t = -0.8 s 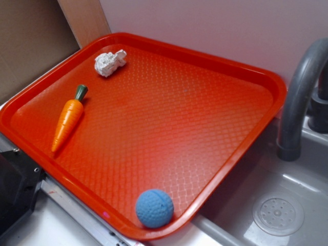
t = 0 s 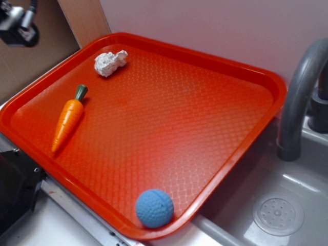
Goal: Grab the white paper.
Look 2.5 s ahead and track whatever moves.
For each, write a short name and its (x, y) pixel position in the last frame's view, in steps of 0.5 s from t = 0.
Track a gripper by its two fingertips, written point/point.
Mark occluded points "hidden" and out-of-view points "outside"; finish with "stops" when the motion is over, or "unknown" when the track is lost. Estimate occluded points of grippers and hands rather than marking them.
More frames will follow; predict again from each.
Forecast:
crumpled white paper: (110, 63) (110, 63) (110, 63) (112, 61) (113, 59) (114, 58)
robot's right gripper: outside/(30, 36) (52, 40)/(82, 41) (88, 52)/(115, 54) (104, 60)/(130, 63) (111, 60)/(131, 63) (107, 63)/(125, 66)

